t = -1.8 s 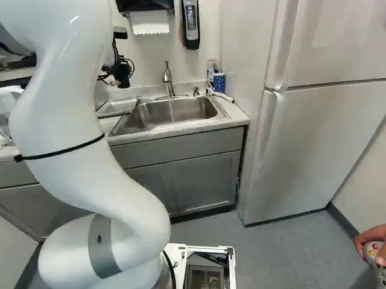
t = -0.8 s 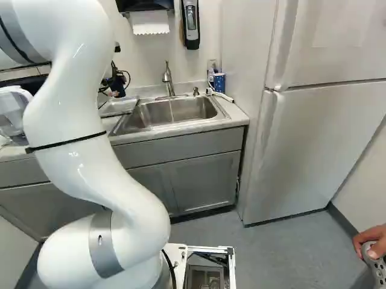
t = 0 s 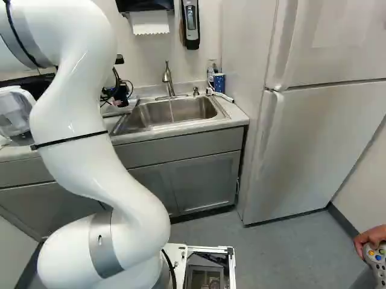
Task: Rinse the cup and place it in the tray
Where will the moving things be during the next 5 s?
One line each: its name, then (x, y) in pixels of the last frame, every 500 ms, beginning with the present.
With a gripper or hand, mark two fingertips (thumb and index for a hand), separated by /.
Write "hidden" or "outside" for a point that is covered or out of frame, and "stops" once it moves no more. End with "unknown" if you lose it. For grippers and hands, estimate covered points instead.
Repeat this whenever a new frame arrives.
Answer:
white game controller: (382, 269) (380, 268) (382, 254) (383, 241) (385, 229) (385, 220) (385, 214) (385, 212) stops
black robot gripper: (110, 92)/(127, 89) (112, 95)/(130, 92) (109, 92)/(131, 89) (106, 89)/(131, 86) (103, 86)/(132, 83) (99, 80)/(131, 77) (99, 72)/(133, 69) (101, 65)/(139, 61) (109, 63)/(147, 59) (118, 59)/(156, 55) (127, 53)/(163, 49)
human hand on the left: (375, 246)/(363, 259) (373, 246)/(361, 258) (378, 230)/(360, 244) (383, 214)/(359, 230) (385, 200)/(358, 218) (385, 191)/(359, 209) (385, 186)/(358, 203) (385, 184)/(359, 200) (385, 182)/(362, 194) stops
human hand on the right: outside outside outside outside (385, 258)/(364, 246) (385, 249)/(365, 237) (385, 244)/(366, 230) (385, 241)/(367, 226) (385, 238)/(369, 222) stops

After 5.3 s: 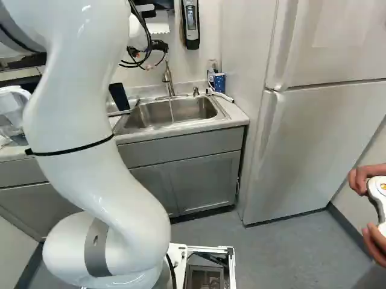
black robot gripper: (132, 52)/(167, 48) (136, 52)/(169, 48) (141, 52)/(172, 49) (142, 53)/(173, 49) (143, 57)/(173, 53) (144, 57)/(172, 54) (146, 57)/(171, 54) stops
human hand on the left: (385, 182)/(363, 194) (385, 183)/(362, 196) (385, 185)/(361, 198) (385, 187)/(361, 200) (385, 185)/(359, 198) (385, 185)/(358, 198) (385, 185)/(358, 198) (385, 185)/(357, 199) (385, 185)/(357, 198) (385, 185)/(355, 197) (385, 184)/(353, 196)
human hand on the right: (385, 239)/(369, 223) (385, 240)/(369, 224) (385, 244)/(362, 229) (385, 248)/(358, 234) (385, 245)/(359, 230) (385, 245)/(359, 229) (385, 246)/(358, 230) (385, 246)/(357, 230) (385, 246)/(356, 229) (385, 246)/(354, 228) (385, 245)/(352, 226)

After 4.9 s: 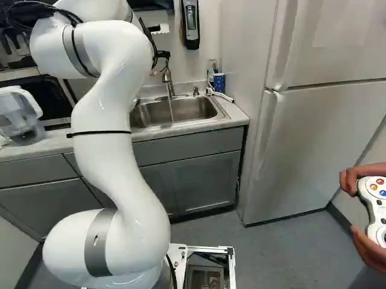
white game controller: (383, 212) (382, 213) (382, 215) (381, 214) (380, 212) (379, 212) (380, 215) (379, 217) (379, 218) (377, 217) (375, 216)
black robot gripper: (148, 58)/(170, 55) (148, 58)/(170, 56) (148, 61)/(170, 58) (147, 63)/(170, 60) (146, 63)/(170, 61) (142, 63)/(168, 61) (135, 64)/(165, 61) (129, 65)/(162, 62) (124, 66)/(161, 63) (126, 69)/(163, 66) (133, 75)/(169, 71)
human hand on the left: (385, 184)/(353, 196) (385, 184)/(352, 196) (385, 186)/(352, 198) (385, 186)/(351, 197) (385, 186)/(350, 196) (385, 188)/(349, 196) (383, 190)/(350, 198) (385, 192)/(349, 200) (385, 194)/(348, 200) (385, 193)/(346, 200) (384, 194)/(344, 199)
human hand on the right: (385, 245)/(352, 226) (385, 247)/(350, 227) (385, 249)/(351, 228) (385, 248)/(349, 227) (385, 245)/(348, 223) (385, 245)/(347, 223) (385, 250)/(347, 227) (385, 252)/(346, 228) (385, 254)/(345, 229) (385, 253)/(343, 228) (385, 252)/(340, 226)

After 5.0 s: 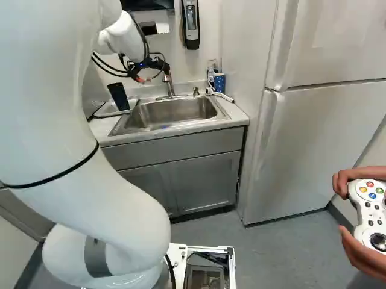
dark blue cup: (119, 96) (119, 96) (119, 96) (119, 96) (120, 95) (122, 93) (124, 91) stops
white game controller: (375, 216) (377, 224) (383, 233) (385, 234) (385, 223) (383, 204) (380, 185) hidden hidden hidden (385, 196)
black robot gripper: (133, 75)/(169, 71) (137, 79)/(174, 75) (139, 80)/(176, 76) (139, 80)/(176, 76) (139, 80)/(176, 76) (139, 80)/(176, 76) (139, 80)/(176, 76) (139, 80)/(176, 76) (140, 83)/(176, 79) (141, 89)/(178, 85) (143, 96)/(180, 93)
human hand on the left: (384, 194)/(344, 199) (382, 199)/(347, 205) (384, 205)/(358, 216) (385, 205)/(368, 220) (383, 195)/(370, 211) (377, 180)/(365, 194) (370, 164)/(359, 178) outside (385, 182)/(385, 193) (385, 183)/(385, 196) (385, 185)/(384, 200)
human hand on the right: (385, 252)/(340, 226) (385, 261)/(347, 238) (385, 270)/(362, 250) (385, 271)/(375, 253) (385, 258)/(377, 243) (385, 233)/(368, 221) (385, 208)/(360, 200) outside outside outside outside

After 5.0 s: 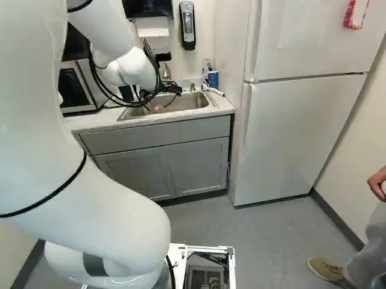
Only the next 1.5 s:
black robot gripper: (143, 96)/(180, 93) (145, 110)/(185, 107) (147, 124)/(189, 121) (149, 135)/(191, 131)
human hand on the left: (385, 185)/(384, 200) (385, 192)/(385, 203) (385, 195)/(385, 204) outside

